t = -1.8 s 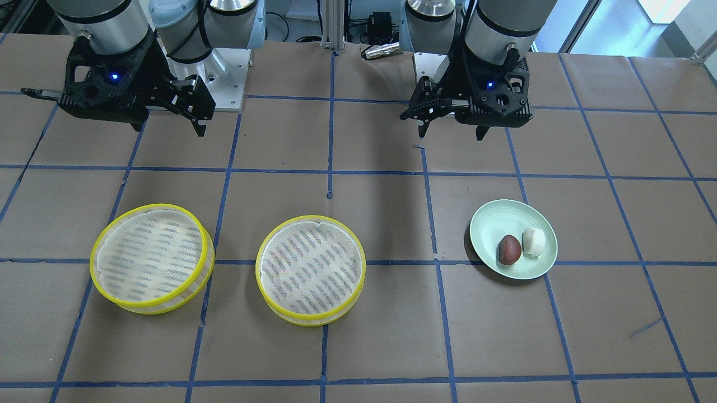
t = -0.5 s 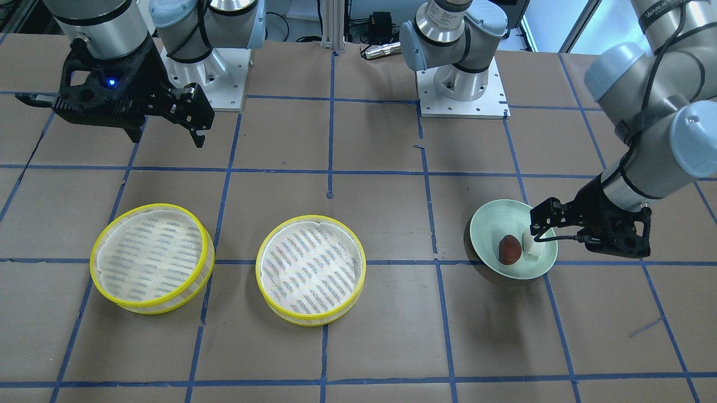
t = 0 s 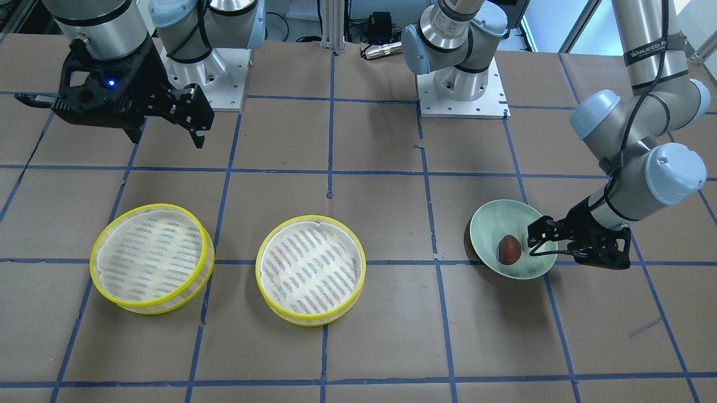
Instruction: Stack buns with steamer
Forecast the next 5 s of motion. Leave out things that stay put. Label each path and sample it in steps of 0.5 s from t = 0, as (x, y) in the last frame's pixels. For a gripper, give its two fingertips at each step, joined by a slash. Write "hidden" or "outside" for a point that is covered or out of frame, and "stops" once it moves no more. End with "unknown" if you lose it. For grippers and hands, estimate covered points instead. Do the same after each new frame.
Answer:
white bun: (534, 242) hidden hidden hidden (547, 244) (472, 245) (354, 247) hidden hidden hidden (291, 252)
robot's left gripper: (565, 250)/(529, 244) (555, 246)/(523, 241) (551, 242)/(526, 238) (544, 242)/(526, 239) (550, 242)/(548, 241) (495, 233)/(492, 233) (355, 237)/(352, 237) (315, 247)/(310, 247) (322, 246)/(292, 247) (324, 245)/(288, 246) (367, 240)/(324, 241)
robot's right gripper: (199, 144)/(141, 139) (198, 144)/(141, 139) (198, 144)/(141, 139) (198, 144)/(140, 139) (198, 143)/(141, 138) (180, 151)/(124, 145) (124, 191)/(73, 183) (98, 232)/(49, 227) (102, 239)/(56, 238) (107, 246)/(64, 246) (117, 251)/(78, 251)

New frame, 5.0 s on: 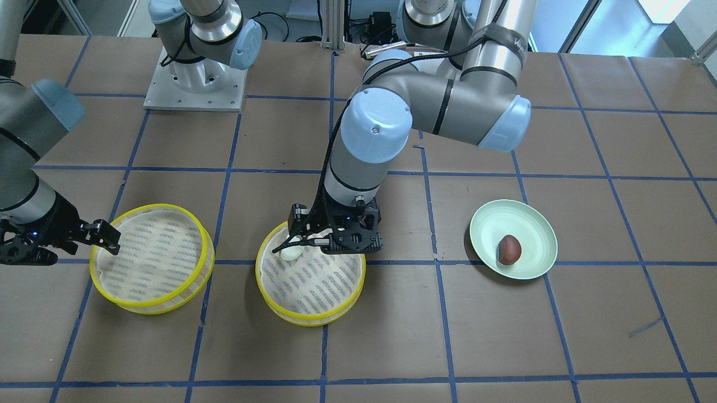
brown bun: (510, 250) (510, 250) (510, 250) (510, 250) (510, 250) (510, 250) (508, 250) (503, 244) (496, 240) (487, 240) (477, 240)
yellow-rimmed steamer tray: (152, 259) (145, 255) (137, 251) (140, 248) (175, 246) (224, 244) (286, 250) (295, 251) (302, 253) (304, 254) (307, 256)
robot's left gripper: (378, 240)/(335, 240) (481, 242)/(438, 240) (529, 245)/(489, 241) (536, 253)/(500, 249) (534, 252)/(500, 250) (522, 248)/(494, 246) (513, 248)/(507, 247) (516, 235)/(512, 235) (488, 230)/(484, 230) (482, 230)/(478, 230) (479, 230)/(475, 230)
robot's right gripper: (118, 251)/(80, 251) (117, 250)/(92, 251) (100, 252)/(96, 252) (77, 242)/(73, 242) (128, 237)/(123, 237) (194, 230)/(190, 229) (235, 233)/(231, 232) (245, 232)/(241, 231) (250, 239)/(247, 239) stops

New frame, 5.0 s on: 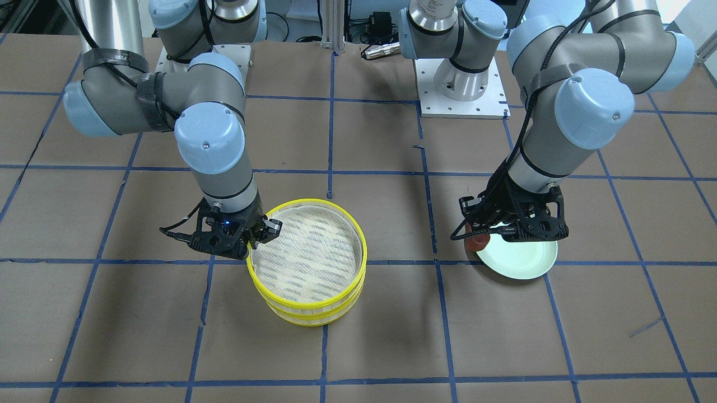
brown bun: (476, 240) (475, 239) (473, 239) (438, 233) (396, 227) (351, 228) (315, 240) (310, 244) (304, 249) hidden hidden
robot's left gripper: (478, 230)/(474, 230) (474, 229)/(470, 229) (473, 229)/(469, 229) (472, 229)/(468, 230) (427, 220)/(423, 220) (336, 213)/(332, 214) (319, 235)/(314, 236) (332, 240)/(296, 243) (340, 239)/(297, 241) (346, 239)/(302, 240) (360, 234)/(315, 235)
robot's right gripper: (254, 243)/(251, 243) (257, 243)/(253, 243) (258, 243)/(254, 242) (260, 243)/(249, 241) (241, 210)/(196, 202) (204, 154)/(149, 147) (194, 138)/(138, 132) stops

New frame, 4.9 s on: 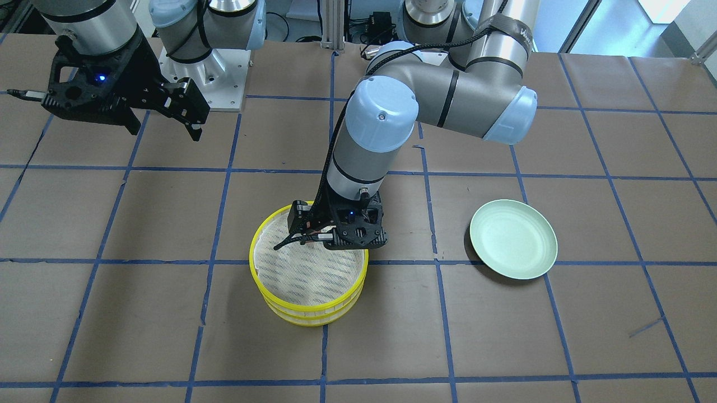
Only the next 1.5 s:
robot's left gripper: (353, 237)/(308, 238) (452, 200)/(402, 203) (498, 139)/(445, 142) (484, 128)/(432, 127)

